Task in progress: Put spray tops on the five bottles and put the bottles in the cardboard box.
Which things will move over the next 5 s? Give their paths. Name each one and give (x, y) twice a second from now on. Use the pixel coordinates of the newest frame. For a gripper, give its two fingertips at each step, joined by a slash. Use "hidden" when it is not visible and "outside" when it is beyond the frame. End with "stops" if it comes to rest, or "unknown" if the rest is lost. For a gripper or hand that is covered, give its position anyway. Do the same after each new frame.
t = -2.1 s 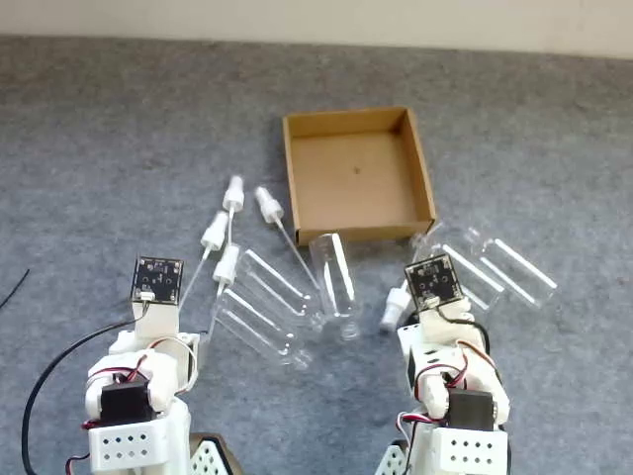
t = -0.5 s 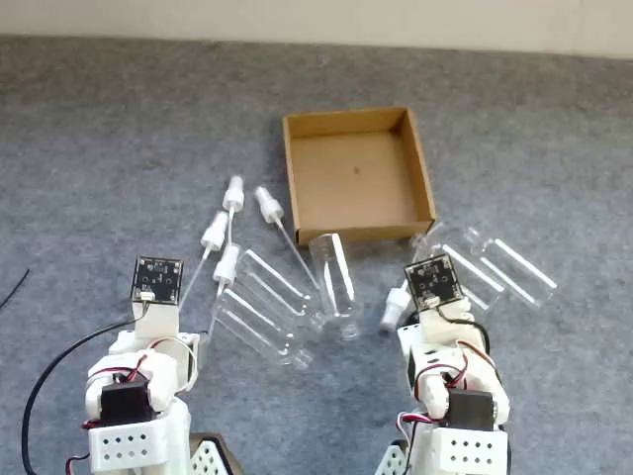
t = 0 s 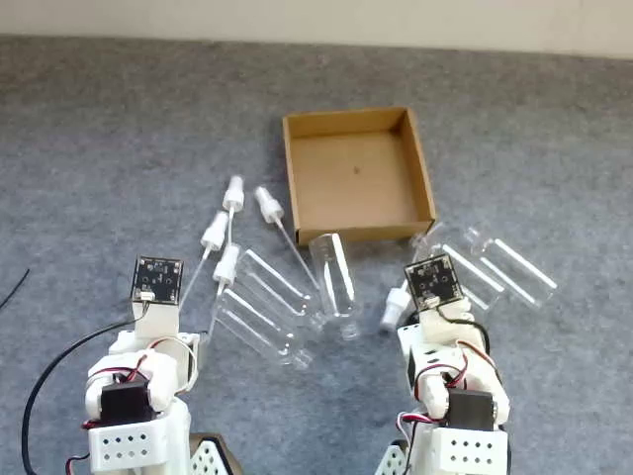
left gripper: (161, 309)/(173, 310) (161, 309)/(173, 310) (155, 314)/(166, 316) (153, 315)/(165, 317) (153, 315)/(165, 317) (153, 315)/(165, 317) (153, 315)/(165, 317) (153, 315)/(165, 317) (151, 312)/(168, 316) (145, 303)/(173, 311) (149, 275)/(182, 289)
right gripper: (416, 297)/(428, 294) (416, 297)/(428, 294) (417, 312)/(429, 309) (417, 315)/(429, 312) (452, 304)/(464, 301) (488, 276)/(505, 266) (502, 268)/(527, 246) (499, 276)/(528, 249) (497, 277)/(529, 256) (501, 257)/(539, 247) (509, 210)/(550, 206)

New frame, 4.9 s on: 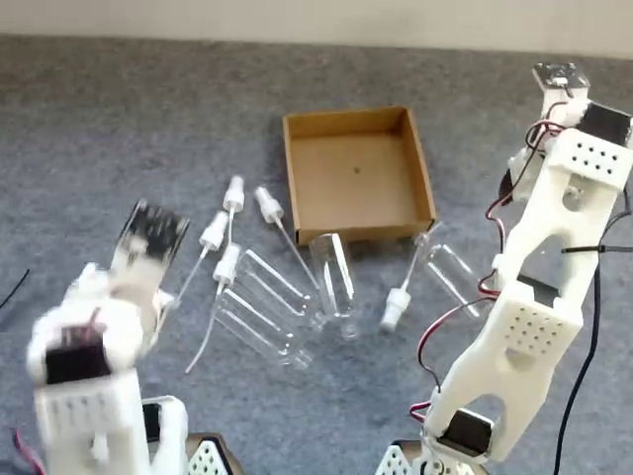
clear plastic bottle: hidden hidden (475, 230) (419, 232) (349, 222) (331, 244) (330, 252) stops
white spray top with tube: (202, 254) (202, 254) (198, 249) (148, 213) (148, 210) (235, 149) (309, 130) (322, 161) (322, 202) (324, 206) (327, 211)
left gripper: (140, 286)/(174, 299) (183, 231)/(216, 247) (200, 229)/(221, 240) (148, 188)/(173, 200) (144, 175)/(180, 184) (222, 116)/(267, 127) (294, 91)/(339, 104) (308, 128)/(350, 140) (308, 178)/(347, 189) (293, 156)/(336, 170) (291, 152)/(336, 167)
right gripper: (512, 207)/(553, 205) (497, 222)/(540, 213) (448, 238)/(491, 222) (398, 241)/(441, 224) (326, 232)/(370, 211) (304, 249)/(351, 225) (299, 250)/(348, 230) (299, 250)/(348, 228) stops

